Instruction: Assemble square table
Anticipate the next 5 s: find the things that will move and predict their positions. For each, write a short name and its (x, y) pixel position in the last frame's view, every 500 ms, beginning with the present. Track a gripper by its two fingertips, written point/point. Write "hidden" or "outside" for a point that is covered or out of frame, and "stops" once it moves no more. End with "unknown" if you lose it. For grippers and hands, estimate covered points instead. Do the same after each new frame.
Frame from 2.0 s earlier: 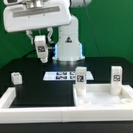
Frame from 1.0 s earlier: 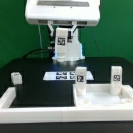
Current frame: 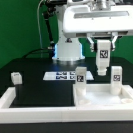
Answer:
white table leg: (103, 57) (116, 68) (127, 76) (128, 84) (129, 86) (129, 90) (129, 89) (128, 89) (128, 89) (128, 89) (127, 89)
gripper: (97, 50)/(109, 50) (108, 64)/(119, 63) (121, 69)/(132, 69) (122, 77)/outside (124, 80)/outside (124, 83)/outside (119, 83)/outside (117, 83)/outside (120, 77)/outside (112, 82)/outside (107, 81)/outside

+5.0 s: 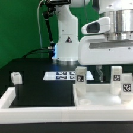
gripper: (107, 81)/outside (120, 82)/outside (126, 82)/outside (125, 83)/outside (128, 83)/(132, 85) (121, 82)/outside (119, 81)/outside (123, 81)/outside (124, 82)/outside (124, 81)/(131, 83) (127, 80)/(130, 83)

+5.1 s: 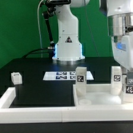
gripper: (127, 80)/(130, 83) (121, 80)/outside (119, 80)/outside (124, 81)/outside (125, 81)/outside (131, 81)/outside (129, 80)/outside (122, 83)/outside (115, 84)/outside (122, 84)/outside (123, 83)/(130, 85)

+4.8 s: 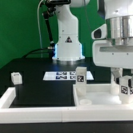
white table leg: (127, 91) (128, 91) (129, 91) (129, 91) (129, 91) (128, 91) (127, 91) (125, 91) (124, 91) stops
white square tabletop: (105, 98) (105, 98) (105, 98) (105, 98) (105, 98) (105, 98) (104, 97) (103, 96) (102, 96) stops
gripper: (122, 84)/(131, 85) (126, 83)/(128, 85) (127, 82)/(130, 86) (123, 83)/outside (119, 84)/outside (123, 84)/outside (126, 83)/(132, 85) (129, 83)/(129, 86) (127, 83)/(125, 87) (123, 79)/(121, 83) (118, 74)/(116, 76)

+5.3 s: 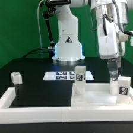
gripper: (118, 74)/(116, 76) (95, 63)/(97, 62) (89, 65)/(100, 63) (55, 65)/(73, 63) (52, 65)/(73, 64) (18, 72)/(39, 72) (18, 73)/(40, 72) (14, 77)/(33, 75) (13, 79)/(31, 75) (12, 78)/(30, 75) (7, 79)/(24, 74)

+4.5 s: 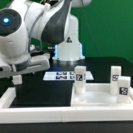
white table leg: (17, 78) (17, 78) (17, 78) (17, 78) (17, 78) (18, 71) (20, 61) (21, 59) (23, 55) (27, 54) (36, 54)
gripper: (12, 78)/(30, 75) (7, 79)/(24, 74) (8, 80)/(25, 75) (12, 80)/(23, 77) (13, 79)/(21, 77) (15, 73)/(23, 71) (13, 64)/(21, 61) (20, 51)/(29, 48) (18, 52)/(27, 50) (31, 42)/(42, 41) (29, 43)/(40, 43)

